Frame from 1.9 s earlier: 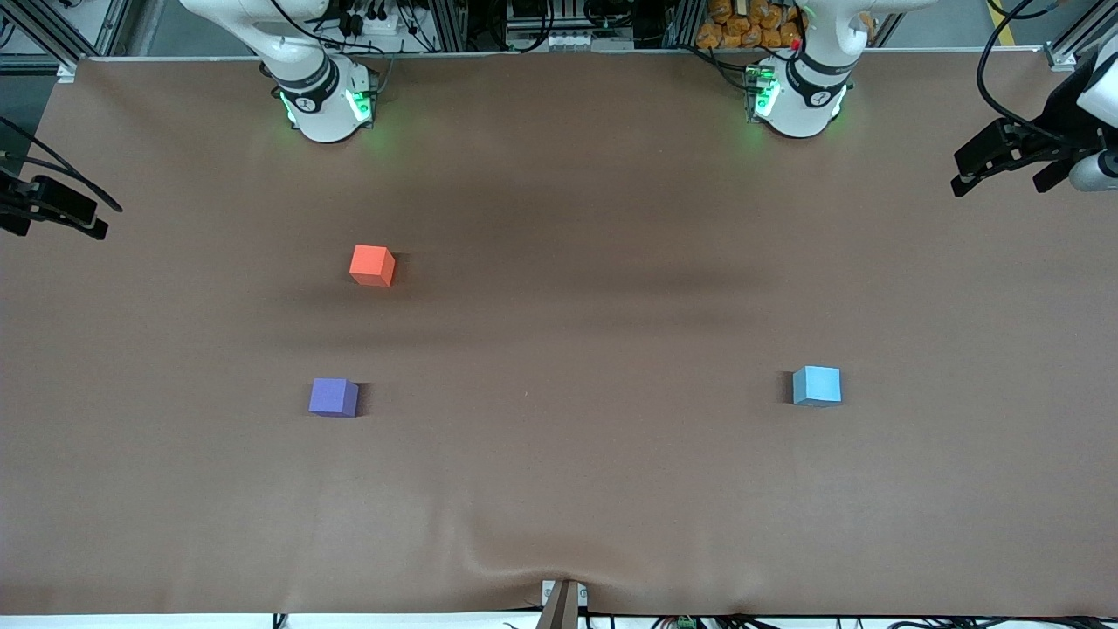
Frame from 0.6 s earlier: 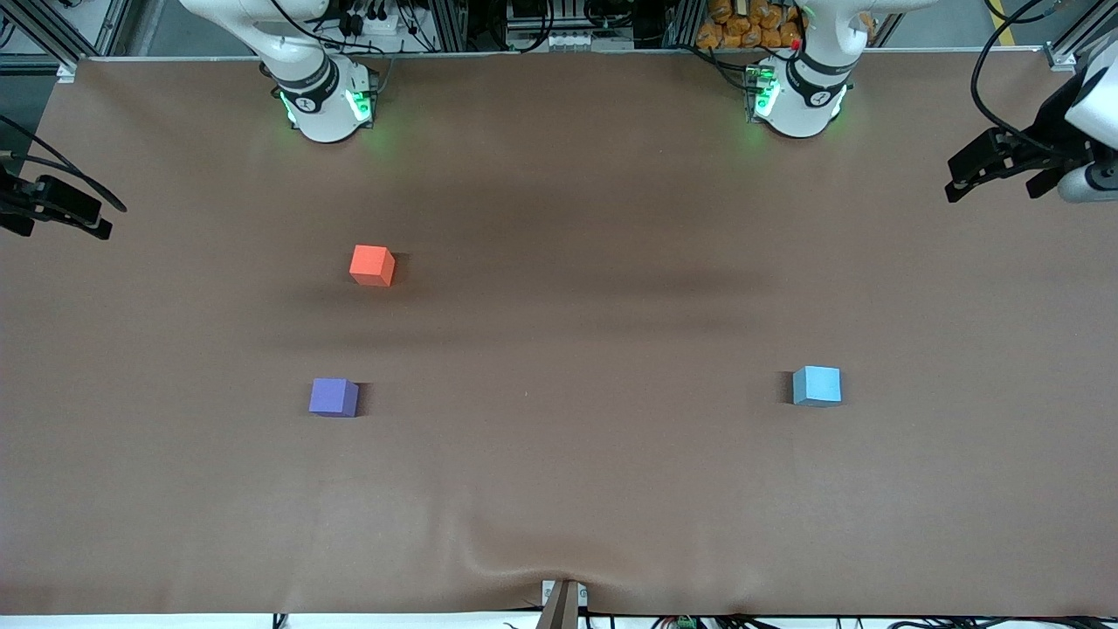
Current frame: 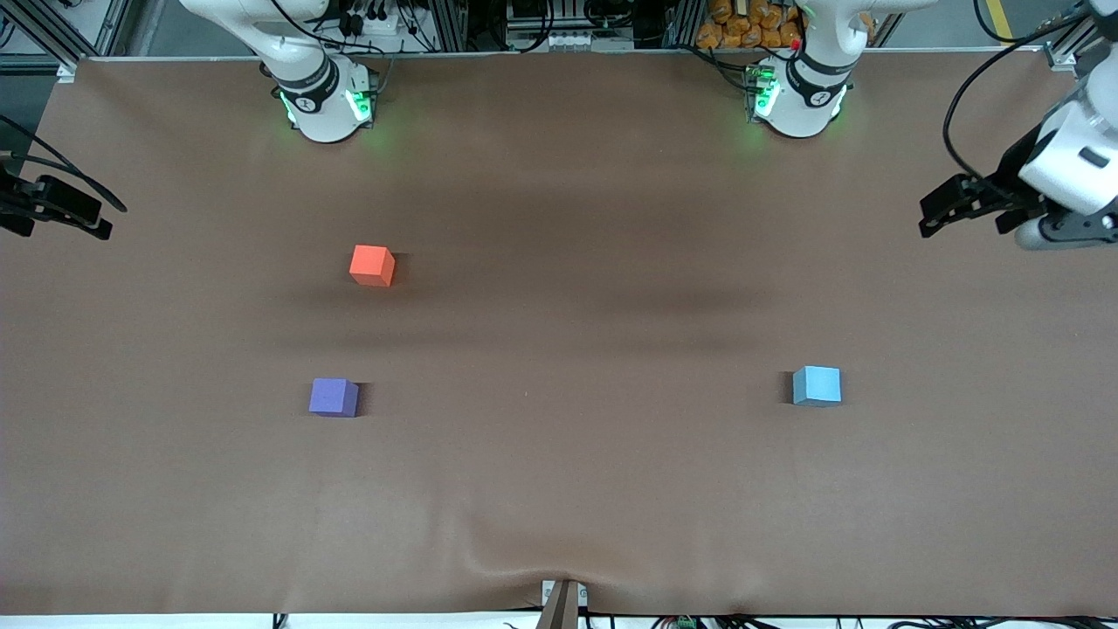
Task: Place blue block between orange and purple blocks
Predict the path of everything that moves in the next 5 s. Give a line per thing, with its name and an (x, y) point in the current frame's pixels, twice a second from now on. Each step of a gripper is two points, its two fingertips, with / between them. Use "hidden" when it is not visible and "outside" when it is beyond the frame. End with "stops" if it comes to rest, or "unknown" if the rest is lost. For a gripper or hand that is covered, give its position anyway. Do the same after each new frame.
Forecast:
blue block: (816, 386) (816, 386) (816, 386) (816, 386) (816, 386) (816, 386) (791, 394) (722, 388) (664, 380) (602, 365) (566, 356)
robot's left gripper: (925, 232)/(995, 228) (876, 300)/(937, 297) (827, 357)/(879, 355) (806, 378)/(855, 378) (799, 383)/(847, 384) (803, 385)/(835, 386) (787, 392)/(817, 394) (711, 381)/(742, 384) (654, 373)/(684, 373) (590, 358)/(620, 354) (537, 345)/(566, 341)
robot's right gripper: (34, 230)/(106, 233) (34, 230)/(106, 233) (34, 230)/(107, 233) (36, 231)/(108, 233) (36, 231)/(108, 233) (36, 231)/(108, 233) (36, 231)/(109, 233) (36, 231)/(109, 233) (35, 231)/(107, 234) (16, 236)/(90, 238) (137, 282)/(204, 274)

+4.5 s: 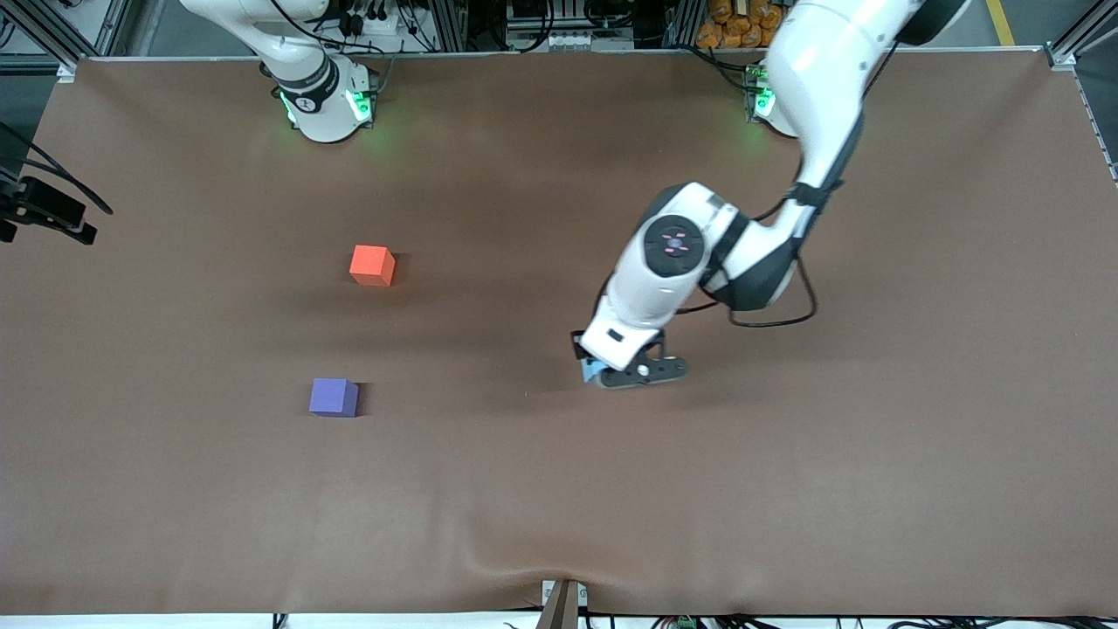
blue block: (603, 365) (567, 356) (531, 347) (504, 342) (492, 342) stops
robot's left gripper: (590, 358)/(620, 354) (537, 345)/(566, 341) (514, 340)/(542, 337) (497, 335)/(526, 333) (465, 331)/(512, 326) (578, 336)/(633, 312) (741, 307)/(807, 283) (858, 289)/(929, 273) (901, 287)/(971, 275) (939, 276)/(1010, 261) (934, 276)/(1003, 262)
robot's right gripper: (16, 236)/(90, 238) (137, 282)/(203, 274) (165, 298)/(215, 296) (234, 315)/(282, 310) (327, 340)/(376, 328) (392, 341)/(440, 333) (444, 344)/(489, 346) (463, 338)/(507, 344) (457, 342)/(501, 345) (471, 342)/(515, 348) (471, 343)/(514, 350)

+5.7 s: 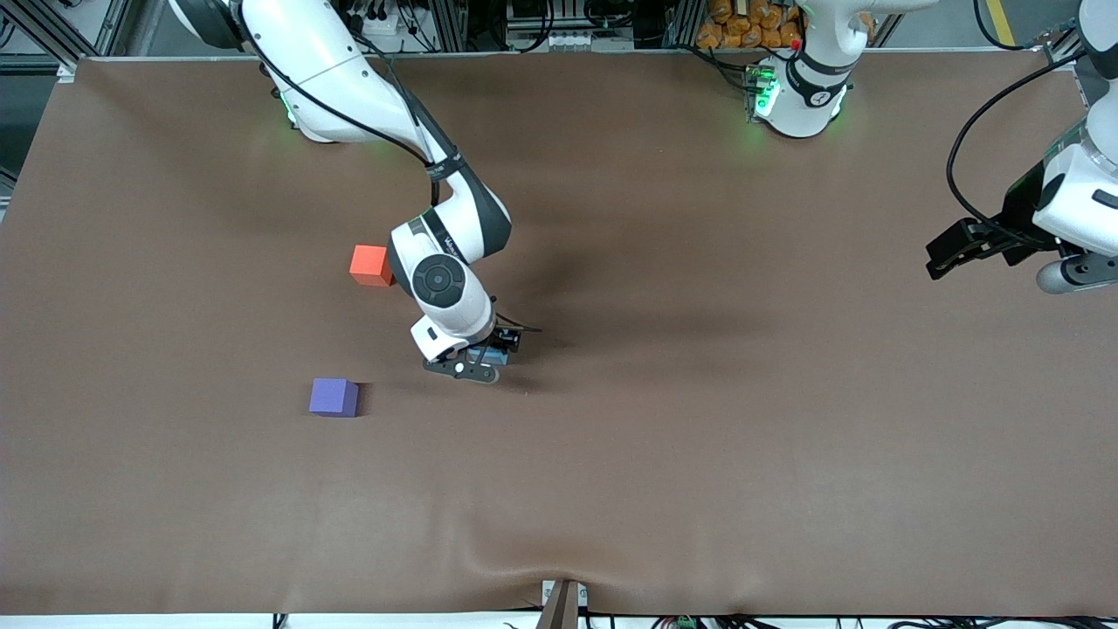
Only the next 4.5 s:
blue block: (489, 348) (443, 344) (350, 318) (334, 320) (344, 326) stops
robot's left gripper: (934, 273)/(1003, 260) (936, 274)/(1006, 260) (928, 272)/(996, 260) (927, 272)/(995, 260) (925, 272)/(993, 260) (915, 271)/(983, 260) (910, 270)/(979, 261) (912, 273)/(981, 263) (919, 268)/(989, 260) (943, 214)/(1020, 212)
robot's right gripper: (475, 343)/(505, 349) (427, 339)/(457, 347) (330, 314)/(360, 316) (314, 319)/(343, 319) (331, 330)/(359, 330) (334, 330)/(366, 332) (288, 338)/(334, 341) (149, 291)/(204, 293) (49, 211)/(119, 210) (18, 200)/(91, 201)

